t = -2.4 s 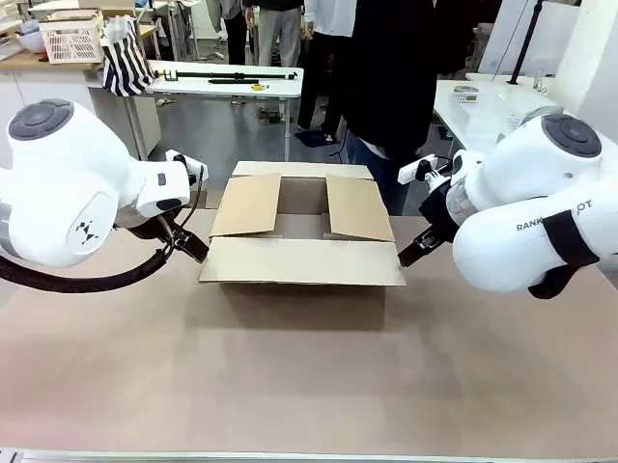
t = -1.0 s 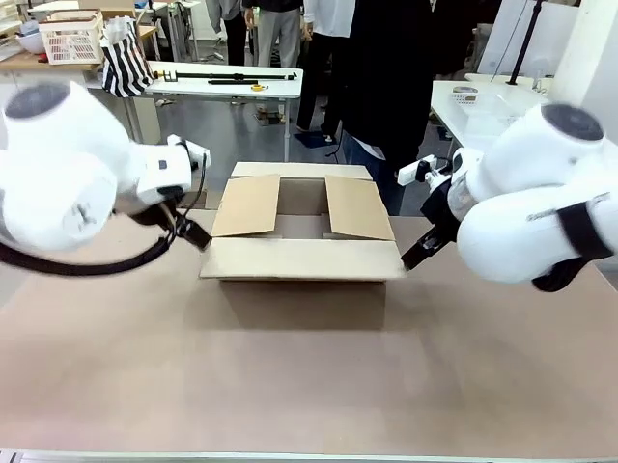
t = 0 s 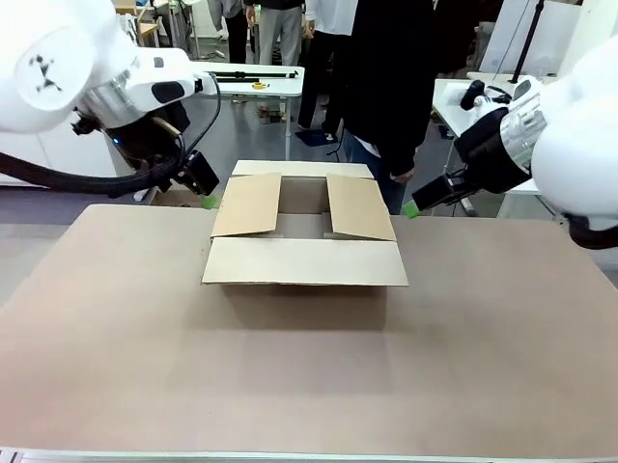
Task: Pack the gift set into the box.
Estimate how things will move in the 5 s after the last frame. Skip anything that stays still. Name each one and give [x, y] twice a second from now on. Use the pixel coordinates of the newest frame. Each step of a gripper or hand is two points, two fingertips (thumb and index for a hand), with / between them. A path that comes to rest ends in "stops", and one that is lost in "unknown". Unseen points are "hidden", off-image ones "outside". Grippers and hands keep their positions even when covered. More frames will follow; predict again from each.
hand on the left: [412, 175]/[404, 184] outside outside outside outside [489, 104]/[499, 102] [502, 100]/[511, 99] outside outside outside outside
robot's left gripper: [210, 206]/[169, 189] [192, 162]/[142, 140] [183, 184]/[135, 159] [197, 149]/[158, 140] [106, 137]/[116, 161] [88, 132]/[107, 169] [103, 131]/[113, 162] [278, 172]/[237, 175] [301, 205]/[258, 196] [289, 197]/[244, 183] [258, 201]/[218, 180]
robot's right gripper: [443, 203]/[407, 212] [432, 175]/[419, 160] [425, 188]/[403, 184] [430, 185]/[408, 179] [427, 172]/[415, 154] [429, 162]/[427, 134] stops

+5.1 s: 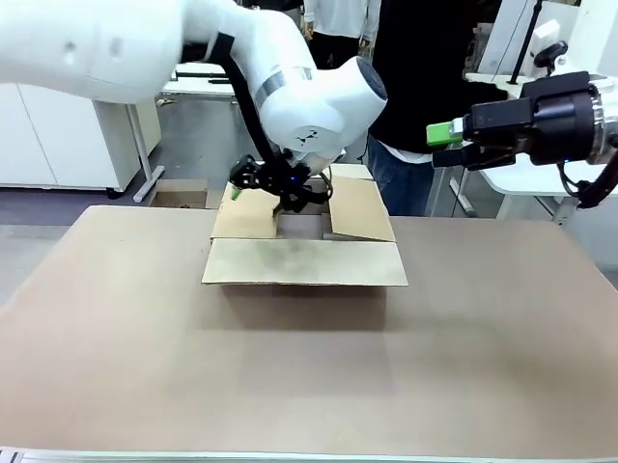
hand on the left: outside [492, 100]/[498, 97] outside outside outside outside outside outside [493, 95]/[499, 90] outside [477, 90]/[473, 107]
hand on the right: outside outside outside outside outside outside outside outside [515, 58]/[527, 50] outside [543, 104]/[556, 112]
robot's left gripper: [266, 211]/[227, 191] [284, 210]/[245, 196] [284, 221]/[246, 204] [268, 214]/[231, 194] [256, 187]/[218, 166] [225, 172]/[184, 153] [202, 171]/[157, 158] [180, 200]/[135, 197] [192, 198]/[148, 193] stops
robot's right gripper: [431, 161]/[427, 135] [431, 161]/[427, 135] [431, 161]/[427, 135] [431, 161]/[427, 135] [431, 161]/[427, 135] [431, 161]/[427, 135] [431, 161]/[428, 135] [431, 161]/[428, 135] [432, 161]/[427, 135] [441, 123]/[404, 103] [363, 103]/[319, 100]

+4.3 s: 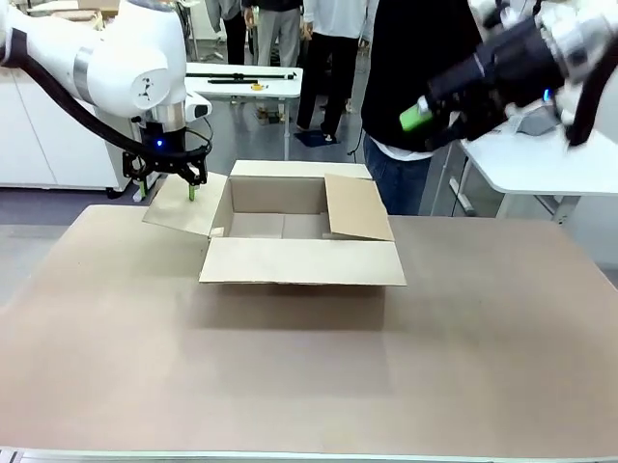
brown cardboard box: [295, 230] [295, 230] [295, 230] [295, 230] [295, 230] [295, 230] [295, 230] [298, 231] [304, 235] [311, 239] [315, 241]
gray CAMPUS visor: [539, 121] [550, 120] [546, 97] [513, 77] [488, 103] [489, 114] hidden hidden hidden [490, 116] [487, 114]
hand on the left: outside outside [482, 91]/[478, 107] [486, 95]/[481, 111] [477, 104]/[472, 120] [468, 121]/[463, 132] [437, 163]/[428, 174] [415, 186]/[405, 197] outside outside outside
hand on the right: outside outside [540, 83]/[553, 88] [522, 64]/[531, 70] [499, 86]/[507, 95] outside outside outside outside outside outside
robot's right gripper: [428, 151]/[405, 127] [420, 112]/[375, 104] [311, 126]/[269, 127] [338, 112]/[294, 111] [330, 174]/[287, 172] [336, 193]/[294, 195] [356, 206]/[317, 211] [365, 202]/[326, 211] [381, 201]/[340, 210] [404, 208]/[361, 216] [431, 208]/[385, 214]

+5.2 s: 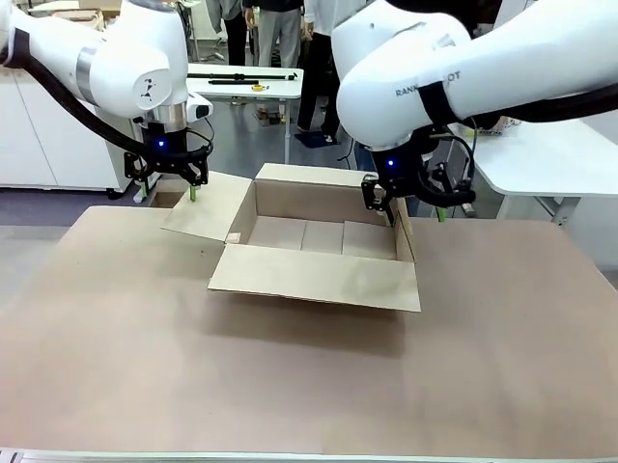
white perforated plastic basket: [483, 112] hidden hidden [412, 122] [366, 131] [351, 133] [342, 134] [333, 132] [326, 202] [324, 221] [323, 228]
gray CAMPUS visor: [486, 113] hidden hidden hidden [357, 129] [342, 130] [334, 131] [324, 127] [316, 202] [314, 224] [313, 232]
small white box: hidden hidden hidden hidden [401, 128] [392, 133] [385, 135] [380, 133] [380, 212] [379, 233] [377, 239]
hand on the left: outside outside outside [388, 119]/[385, 132] [321, 122]/[316, 132] [301, 120]/[295, 133] [291, 120]/[284, 131] [277, 119]/[269, 128] [264, 181]/[254, 191] outside outside
hand on the right: outside outside outside outside [406, 116]/[413, 119] [401, 120]/[407, 125] [396, 121]/[403, 127] [391, 119]/[398, 125] [393, 191]/[403, 201] outside outside
robot's right gripper: [440, 217]/[392, 221] [449, 229]/[400, 227] [443, 227]/[395, 225] [482, 215]/[432, 209] [496, 229]/[445, 221] [493, 227]/[442, 219] stops

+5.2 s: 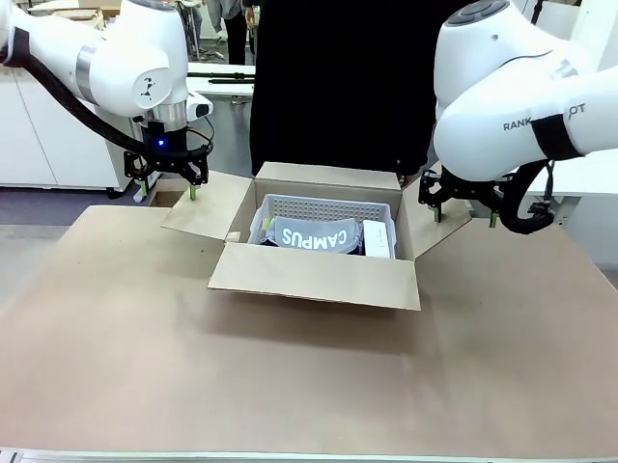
hand on the left: outside outside outside outside outside outside outside outside [235, 177]/[212, 184] [250, 185]/[236, 191] [264, 188]/[246, 199]
hand on the right: outside [401, 181]/[406, 187] outside [407, 206]/[410, 214] outside outside outside outside [420, 192]/[449, 196] [412, 197]/[433, 199] [398, 199]/[420, 204]
robot's left gripper: [191, 197]/[147, 193] [191, 197]/[147, 193] [191, 197]/[147, 193] [203, 175]/[161, 174] [167, 101]/[151, 116] [166, 101]/[153, 116] [97, 69]/[135, 109] [121, 164]/[142, 201] [101, 125]/[134, 167] stops
robot's right gripper: [491, 225]/[440, 218] [491, 225]/[440, 218] [491, 225]/[440, 218] [505, 205]/[451, 196] [520, 152]/[482, 119] [507, 163]/[469, 132] [492, 183]/[503, 131] [529, 219]/[548, 161] [524, 205]/[545, 144] stops

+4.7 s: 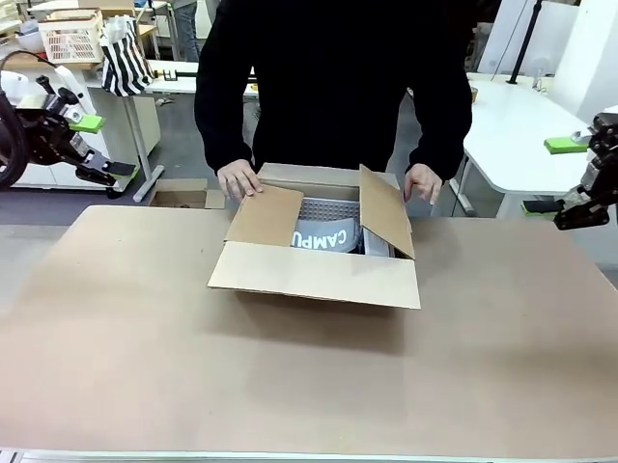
brown cardboard box: [320, 240] [320, 244] [321, 243] [323, 242] [323, 243] [322, 252] [319, 262] [317, 270] stops
hand on the left: [261, 190]/[252, 195] [267, 187]/[242, 202] [243, 212]/[228, 229] [258, 207]/[247, 236] [298, 220]/[291, 250] [294, 219]/[274, 242] [292, 215]/[265, 229] [290, 212]/[258, 218] stops
hand on the right: [407, 200]/[423, 201] [392, 198]/[417, 207] [386, 198]/[409, 209] [386, 200]/[404, 204] [271, 185]/[278, 195] [273, 184]/[277, 195] [309, 195]/[321, 205] [339, 204]/[356, 213] [345, 205]/[358, 214] stops
robot's left gripper: [102, 129]/[135, 170] [102, 129]/[135, 170] [102, 129]/[135, 170] [102, 129]/[135, 170] [102, 129]/[135, 170] [102, 129]/[135, 170] [102, 129]/[135, 170] [102, 129]/[135, 170] [102, 129]/[135, 170] [102, 129]/[135, 170] [121, 140]/[152, 160]
robot's right gripper: [525, 207]/[547, 147] [525, 207]/[547, 147] [525, 207]/[547, 147] [525, 207]/[547, 147] [525, 207]/[547, 147] [526, 207]/[547, 147] [526, 207]/[547, 147] [526, 207]/[547, 147] [526, 207]/[548, 147] [526, 207]/[548, 147] [501, 212]/[517, 172]

